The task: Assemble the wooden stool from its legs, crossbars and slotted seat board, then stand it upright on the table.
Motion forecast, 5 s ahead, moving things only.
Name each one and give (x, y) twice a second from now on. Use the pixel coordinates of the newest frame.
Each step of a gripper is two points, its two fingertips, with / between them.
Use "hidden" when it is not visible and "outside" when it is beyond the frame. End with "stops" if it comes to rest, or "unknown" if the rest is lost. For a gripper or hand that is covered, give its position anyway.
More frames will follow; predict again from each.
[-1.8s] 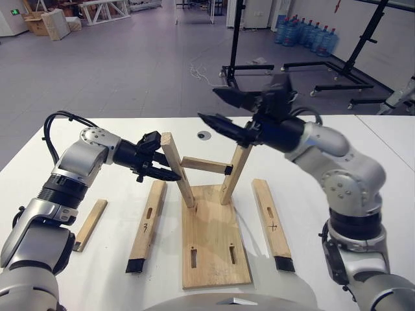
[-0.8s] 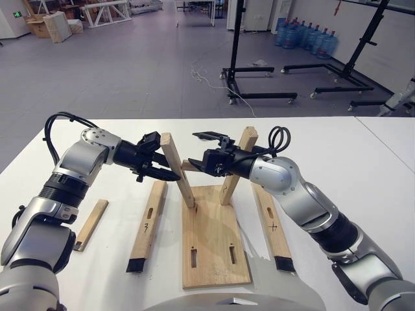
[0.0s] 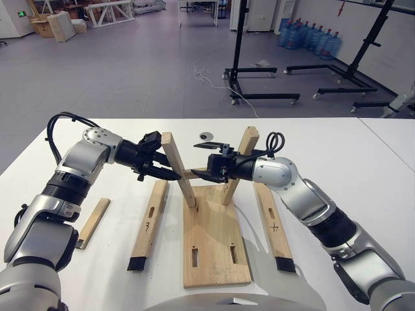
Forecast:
slotted wooden seat board: (214, 235) (214, 234) (212, 233) (211, 233) (207, 232) (204, 230) (208, 230) (213, 230) (210, 226) (211, 225) (213, 223)
wooden stool leg: (178, 168) (179, 168) (179, 167) (180, 166) (177, 165) (174, 164) (178, 164) (182, 165) (180, 161) stops
wooden crossbar with black tape: (209, 172) (210, 171) (211, 171) (211, 172) (208, 171) (205, 170) (208, 170) (213, 170) (210, 167) (211, 166) (212, 164)
left gripper: (178, 164)/(182, 178) (179, 163)/(182, 177) (179, 162)/(182, 176) (179, 161)/(183, 175) (177, 160)/(180, 174) (174, 160)/(178, 174) (177, 160)/(181, 174) (182, 161)/(186, 174) (180, 158)/(184, 171) (162, 155)/(166, 171) (145, 153)/(149, 171)
right gripper: (191, 170)/(193, 146) (210, 151)/(215, 122) (218, 149)/(222, 123) (219, 157)/(221, 140) (217, 165)/(217, 153) (214, 169)/(215, 155) (220, 160)/(220, 146) (228, 141)/(228, 129) (219, 146)/(220, 133) (242, 124)/(244, 115) (265, 101)/(268, 96)

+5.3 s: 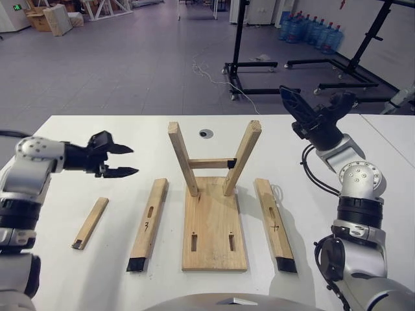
wooden crossbar with black tape: (90, 225) (90, 225) (97, 223) (118, 157) (169, 143) (197, 155) (198, 154) (200, 152) (232, 167) (265, 182) (286, 207)
left gripper: (134, 151)/(139, 170) (87, 206)/(107, 214) (88, 224)/(102, 228) (107, 165)/(121, 170) (157, 146)/(168, 156) (185, 153)/(194, 166) (186, 152)/(194, 164) (187, 151)/(195, 163) (171, 149)/(184, 162) (154, 147)/(174, 162) (115, 155)/(140, 164)
right gripper: (279, 88)/(283, 86) (282, 107)/(287, 103) (282, 112)/(287, 107) (286, 114)/(290, 111) (246, 128)/(250, 128) (215, 136)/(218, 137) (209, 133)/(209, 135) (203, 131)/(200, 134) (232, 146)/(233, 149) (262, 161)/(266, 164) (282, 190)/(285, 196)

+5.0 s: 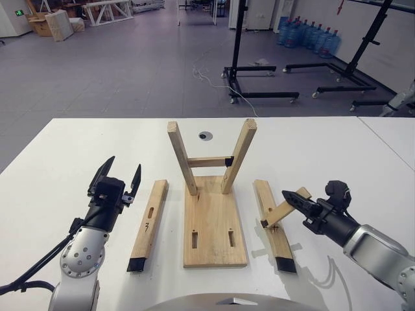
wooden crossbar with black tape: (286, 207) (289, 193) (292, 199) (291, 198) (288, 191) (285, 186) stops
wooden stool leg marked 4: (273, 225) (273, 225) (274, 225) (276, 223) (280, 215) (280, 210) stops
right gripper: (282, 190)/(285, 196) (287, 177)/(289, 183) (291, 182)/(292, 188) (288, 181)/(291, 185) (282, 176)/(288, 176) (275, 188)/(284, 187) (272, 174)/(287, 173) (282, 117)/(300, 116) (266, 135)/(284, 133) (274, 132)/(290, 132) (273, 136)/(290, 135)

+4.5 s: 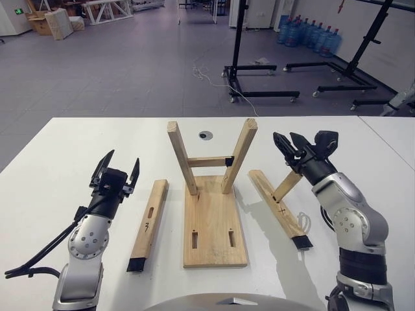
wooden crossbar with black tape: (289, 184) (287, 185) (285, 185) (283, 186) (281, 186) (280, 186) (279, 185) (279, 185) (279, 185) (279, 185) (282, 175)
wooden stool leg marked 4: (279, 209) (279, 209) (279, 209) (279, 209) (279, 209) (278, 208) (277, 208) (277, 207) (277, 207) (277, 207) (278, 197)
left gripper: (115, 150)/(139, 157) (114, 150)/(138, 157) (113, 150)/(137, 157) (112, 149)/(136, 157) (111, 147)/(135, 155) (113, 146)/(136, 155) (114, 145)/(137, 155) (115, 150)/(138, 160) (117, 156)/(140, 166) (118, 163)/(142, 171) (118, 163)/(141, 170)
right gripper: (274, 132)/(290, 132) (273, 136)/(290, 135) (273, 140)/(290, 137) (274, 141)/(291, 138) (273, 141)/(291, 137) (267, 141)/(285, 137) (261, 141)/(279, 137) (264, 162)/(281, 157) (268, 189)/(285, 183) (273, 216)/(289, 209) (277, 210)/(293, 205)

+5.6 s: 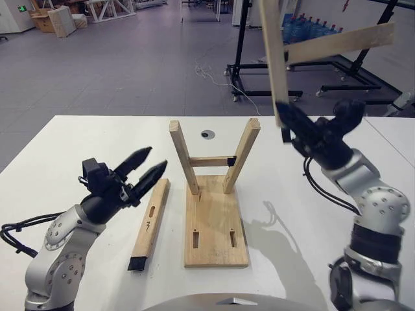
wooden crossbar with black tape: (339, 44) (232, 154) (222, 161) (214, 172) (206, 184) (197, 197) (203, 205) (210, 212) (217, 221) (222, 227) (222, 227)
wooden stool leg marked 4: (276, 58) (196, 174) (188, 184) (177, 191) (165, 197) (153, 203) (157, 207) (165, 213) (171, 221) (175, 225) (175, 225)
left gripper: (152, 147)/(167, 161) (177, 174)/(184, 186) (181, 169)/(187, 179) (178, 172)/(183, 183) (170, 180)/(175, 194) (163, 188)/(167, 205) (169, 193)/(173, 211) (172, 197)/(177, 219) (168, 202)/(175, 231) (144, 209)/(157, 232) (130, 217)/(154, 220)
right gripper: (275, 102)/(287, 102) (217, 205)/(224, 189) (212, 213)/(216, 195) (218, 211)/(222, 193) (233, 204)/(235, 185) (247, 197)/(249, 177) (247, 195)/(250, 175) (245, 196)/(249, 175) (243, 198)/(248, 177) (242, 202)/(248, 181) (240, 210)/(249, 191)

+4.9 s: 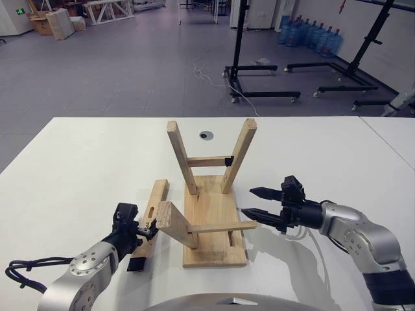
wooden stool leg marked 3: (148, 225) (135, 219) (127, 195) (168, 132) (199, 146) (204, 155) (218, 152) (250, 180) (265, 201) (264, 202) (262, 204)
left gripper: (132, 216)/(157, 219) (124, 221)/(143, 222) (115, 205)/(134, 207) (151, 155)/(170, 163) (176, 166)/(191, 179) (180, 172)/(193, 187) (173, 164)/(181, 179) (139, 158)/(146, 170) (120, 162)/(129, 172) (119, 165)/(127, 175) (116, 167)/(124, 176)
right gripper: (241, 210)/(249, 190) (236, 212)/(247, 193) (236, 200)/(243, 181) (233, 159)/(226, 145) (207, 150)/(204, 136) (207, 143)/(200, 133) (224, 136)/(218, 128) (253, 168)/(247, 157) (264, 194)/(258, 180) (260, 202)/(254, 185) (257, 207)/(252, 189)

